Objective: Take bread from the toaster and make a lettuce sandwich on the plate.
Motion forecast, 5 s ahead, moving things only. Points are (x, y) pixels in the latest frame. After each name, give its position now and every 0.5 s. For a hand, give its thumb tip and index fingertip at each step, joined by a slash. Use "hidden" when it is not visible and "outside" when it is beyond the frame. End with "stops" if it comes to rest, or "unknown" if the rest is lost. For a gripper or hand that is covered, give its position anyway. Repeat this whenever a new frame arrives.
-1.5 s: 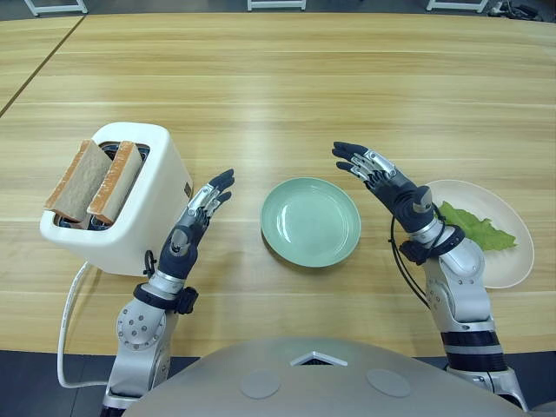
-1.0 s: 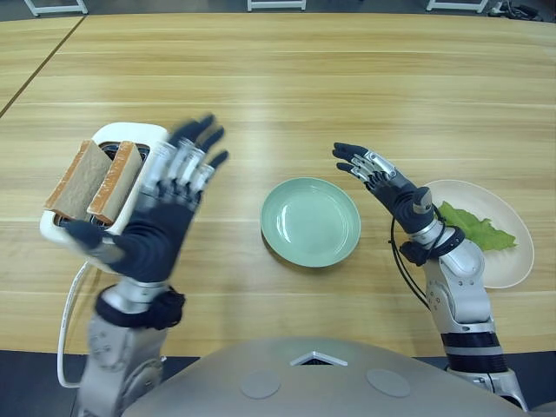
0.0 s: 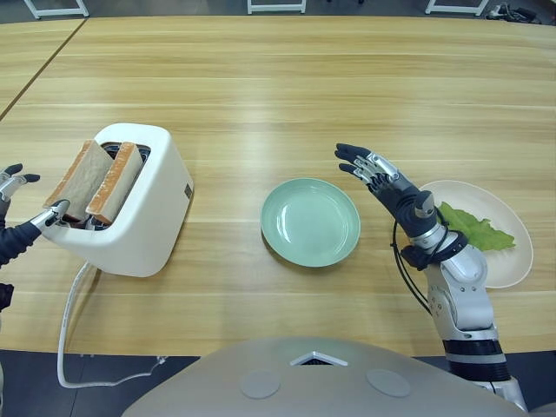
bread slice: (82, 184) (76, 171) (70, 158) (64, 144) (144, 167) (223, 190) (302, 213) stops
bread slice: (117, 185) (114, 187) (111, 188) (108, 190) stops
green lettuce leaf: (473, 228) (473, 228) (473, 228) (473, 228) (471, 229) (470, 229) (469, 229) (471, 228) (472, 226) (402, 218) (314, 209)
green plate: (310, 222) (310, 222) (310, 222) (310, 222) (307, 217) (303, 213) (300, 208) (301, 211) stops
white plate: (471, 234) (471, 234) (471, 234) (471, 234) (471, 234) (471, 234) (471, 234) (474, 238) (476, 242) stops
left robot hand: (67, 202)/(38, 177) (56, 185)/(35, 164) (46, 168)/(31, 152) (36, 150)/(28, 139) (127, 179)/(124, 162) (218, 208)/(220, 186) (309, 237)/(315, 209) (303, 236)/(296, 191) (297, 235)/(277, 172) (286, 236)/(265, 171) (273, 238)/(254, 174)
right robot hand: (425, 195)/(338, 146) (423, 197)/(336, 147) (420, 199)/(334, 148) (418, 202)/(333, 149) (431, 210)/(375, 161) (443, 219)/(417, 174) (456, 228)/(459, 187) (458, 229)/(452, 192) (459, 230)/(444, 196) (392, 221)/(375, 192) (308, 209)/(289, 185)

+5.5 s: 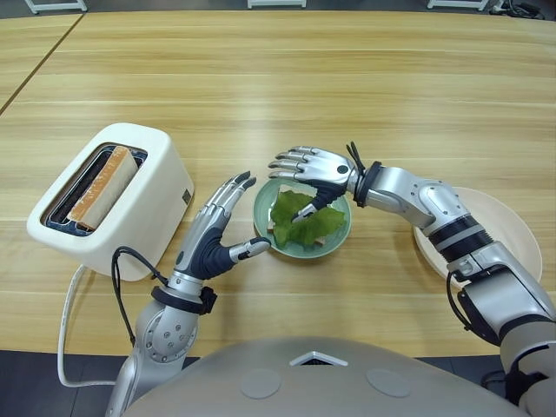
bread slice: (299, 215) (299, 215) (299, 215) (299, 215) (299, 215) (299, 215) (299, 215) (299, 215) (299, 215) (297, 210) (292, 197)
bread slice: (106, 190) (106, 190) (101, 181) (95, 170) (90, 142) (105, 123) (152, 137) (214, 155) (276, 172) (311, 179) (305, 172)
green plate: (301, 215) (301, 215) (301, 215) (301, 215) (301, 215) (301, 215) (301, 215) (301, 215) (301, 215) (300, 210) (295, 199)
left robot hand: (269, 243)/(255, 180) (157, 216)/(110, 153) (112, 197)/(72, 150) (84, 178)/(60, 153) (67, 139)/(50, 122) (79, 119)/(58, 97) (128, 130)/(111, 109) (198, 152)/(188, 130) (269, 174)/(266, 152) (310, 183)/(312, 162) (309, 175)/(313, 154)
right robot hand: (293, 219)/(270, 175) (324, 202)/(303, 146) (330, 203)/(309, 145) (329, 209)/(307, 151) (332, 216)/(312, 165) (334, 256)/(300, 206) (326, 274)/(294, 226) (343, 242)/(320, 193) (361, 209)/(346, 161) (370, 192)/(360, 143) (366, 196)/(355, 147)

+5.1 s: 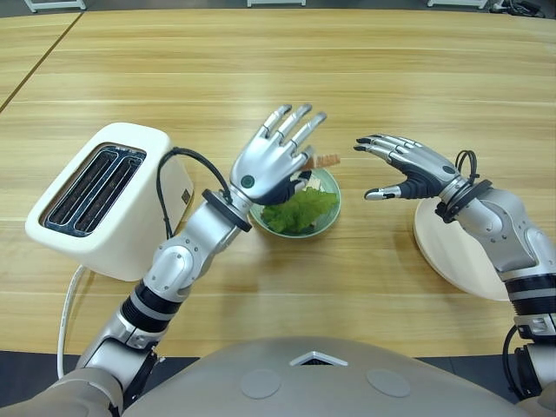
bread slice: (291, 195) (288, 188) (294, 186) (295, 186) (295, 186) (295, 186) (294, 185) (293, 184) (287, 169) (282, 150) (282, 153)
bread slice: (304, 170) (299, 183) (304, 185) (304, 185) (303, 183) (303, 181) (301, 181) (300, 180) (294, 165) (287, 147) (287, 149)
green lettuce leaf: (298, 209) (295, 203) (302, 197) (304, 196) (304, 196) (303, 194) (302, 193) (301, 191) (294, 176) (288, 158) (288, 159)
green plate: (294, 197) (290, 191) (297, 187) (299, 186) (299, 186) (298, 186) (297, 185) (295, 184) (289, 168) (283, 149) (282, 152)
left robot hand: (308, 173)/(313, 153) (308, 198)/(318, 176) (316, 237)/(320, 190) (312, 229)/(304, 170) (285, 208)/(269, 153) (256, 221)/(246, 187) (254, 246)/(255, 228) (270, 253)/(273, 241) (276, 230)/(274, 219) (262, 214)/(261, 193) (200, 232)/(230, 171)
right robot hand: (365, 196)/(354, 148) (362, 197)/(351, 149) (361, 199)/(349, 151) (350, 219)/(331, 170) (329, 251)/(300, 201) (328, 257)/(304, 219) (352, 256)/(340, 242) (334, 257)/(328, 252) (308, 228)/(305, 219) (311, 205)/(296, 183) (394, 205)/(320, 153)

